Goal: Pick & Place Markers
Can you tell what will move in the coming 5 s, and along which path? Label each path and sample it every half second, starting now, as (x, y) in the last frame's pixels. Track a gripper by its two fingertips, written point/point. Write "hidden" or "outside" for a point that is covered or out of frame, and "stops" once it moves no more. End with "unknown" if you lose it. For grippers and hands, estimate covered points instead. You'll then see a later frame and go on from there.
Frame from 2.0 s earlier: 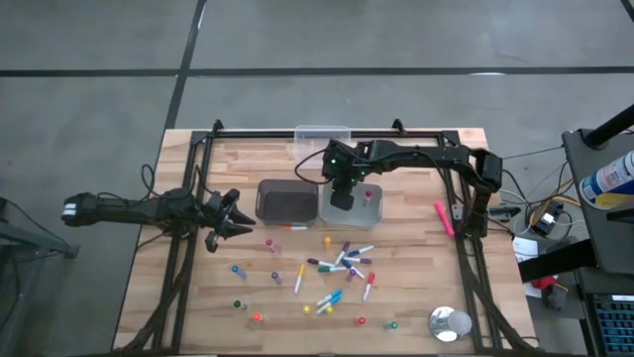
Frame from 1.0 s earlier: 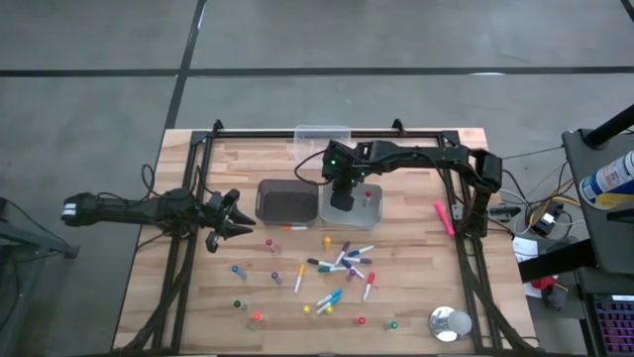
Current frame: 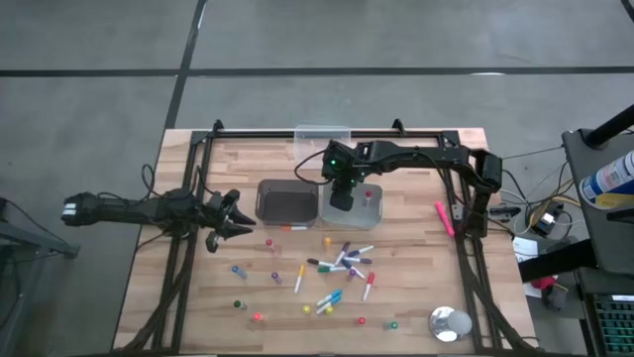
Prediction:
robot's right gripper: (332, 190)/(334, 184) (332, 190)/(334, 181) (322, 185)/(324, 176) (320, 190)/(321, 180) (322, 240)/(320, 229) (330, 247)/(330, 234) (329, 246)/(329, 229) (327, 249)/(328, 233) (325, 250)/(325, 235) (325, 250)/(325, 235) (340, 247)/(338, 232)

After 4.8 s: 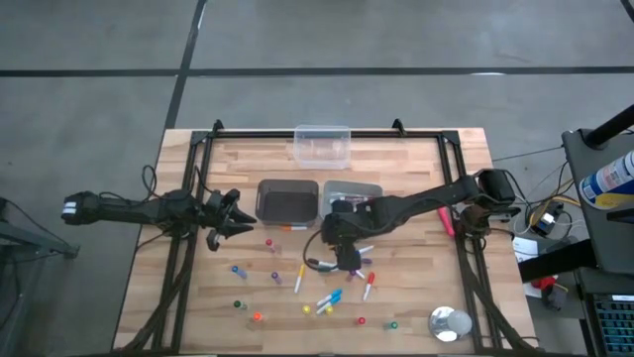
robot's left gripper: (256, 222)/(254, 227) (250, 214)/(247, 220) (246, 203)/(244, 210) (241, 188)/(239, 196) (242, 189)/(240, 196) (244, 191)/(243, 198) (253, 203)/(251, 209) (259, 215)/(258, 221) (261, 228)/(260, 234) stops
robot's right gripper: (332, 249)/(331, 235) (346, 244)/(344, 229) (342, 229)/(340, 214) (338, 221)/(337, 206) (327, 238)/(326, 223) (326, 247)/(325, 232) (322, 242)/(320, 227) (325, 239)/(323, 224) (323, 237)/(321, 222) (321, 236)/(319, 221) (315, 236)/(313, 221)

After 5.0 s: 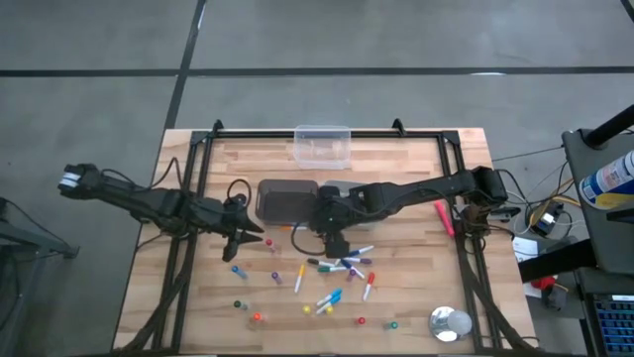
pink-capped marker: (271, 246) (271, 246) (271, 246) (271, 246) (273, 244) (275, 240) (278, 234) (283, 222) (285, 219) (286, 219) (295, 214)
robot's left gripper: (262, 230)/(261, 237) (262, 234)/(261, 242) (262, 235)/(263, 246) (268, 239)/(269, 250) (273, 240)/(274, 251) (277, 243)/(277, 247) (281, 226)/(282, 231) (288, 217)/(288, 222) stops
robot's right gripper: (315, 236)/(313, 221) (306, 236)/(304, 220) (306, 236)/(304, 220) (306, 236)/(304, 220) (306, 236)/(303, 220) (305, 236)/(303, 220) (306, 236)/(304, 220) (298, 237)/(296, 222) (296, 234)/(294, 219) (296, 226)/(296, 223) (301, 223)/(301, 218)

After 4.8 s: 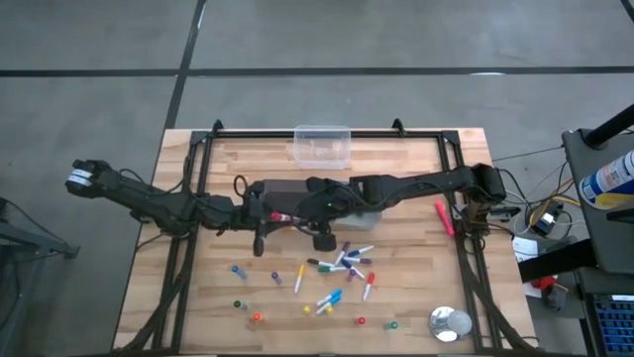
pink-capped marker: (287, 218) (306, 208) (324, 199) (340, 195) (347, 199) (347, 200) (348, 201) (351, 201) hidden hidden hidden
robot's left gripper: (289, 213)/(290, 219) (288, 212)/(288, 218) (287, 215)/(287, 220) (283, 219)/(284, 224) (283, 216)/(284, 221) (282, 215)/(283, 221) (264, 233)/(264, 238) (257, 246)/(256, 251) (260, 240)/(260, 245) (252, 252)/(251, 257) (238, 257)/(238, 261)
robot's right gripper: (299, 224)/(298, 220) (317, 216)/(317, 212) (343, 203)/(343, 199) (353, 201)/(354, 197) (361, 206)/(362, 202) (356, 206)/(358, 196) (344, 203)/(347, 193) (342, 205)/(343, 195) (316, 226)/(315, 213) (311, 237)/(310, 225) (313, 237)/(311, 225)

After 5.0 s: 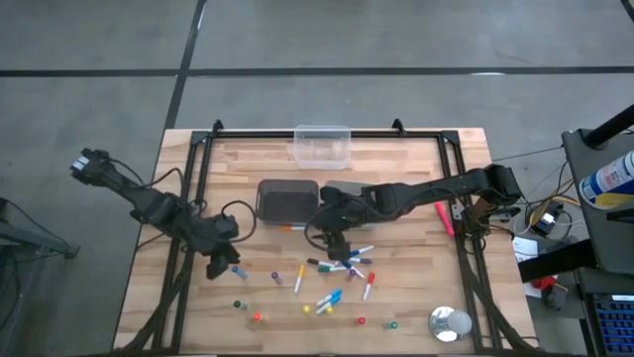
blue marker: (239, 272) (239, 272) (239, 272) (239, 272) (239, 272) (239, 272) (239, 272) (239, 271) (240, 271) (241, 261) (257, 212)
robot's left gripper: (238, 257)/(238, 261) (231, 254)/(232, 258) (220, 256)/(221, 261) (221, 242)/(223, 247) (227, 243)/(230, 253) (227, 266)/(230, 276) (234, 266)/(236, 277) (236, 262)/(239, 272) (239, 263)/(240, 269) (244, 259)/(245, 263) (258, 205)/(259, 209)

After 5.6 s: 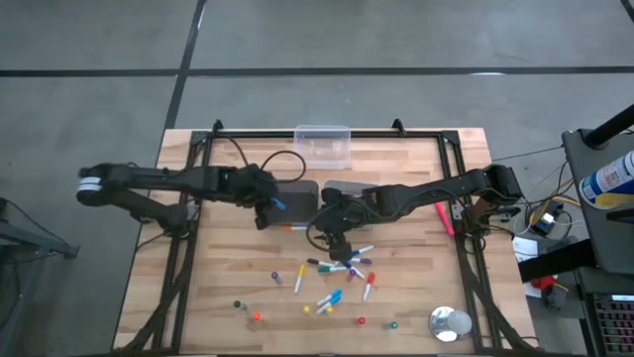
blue marker: (274, 202) (273, 200) (271, 198) (288, 213) (287, 211) (286, 200) (285, 194) stops
purple marker: (276, 278) (276, 278) (276, 278) (276, 278) (276, 278) (276, 278) (276, 278) (276, 278) (276, 277) (271, 248) (270, 217)
robot's left gripper: (275, 195)/(276, 199) (279, 185)/(282, 195) (273, 185)/(277, 197) (276, 232)/(275, 245) (278, 254)/(276, 268) (279, 266)/(277, 280) (280, 269)/(279, 283) (278, 269)/(277, 281) (278, 273)/(278, 277) (273, 245)/(274, 250) (272, 212)/(273, 216)

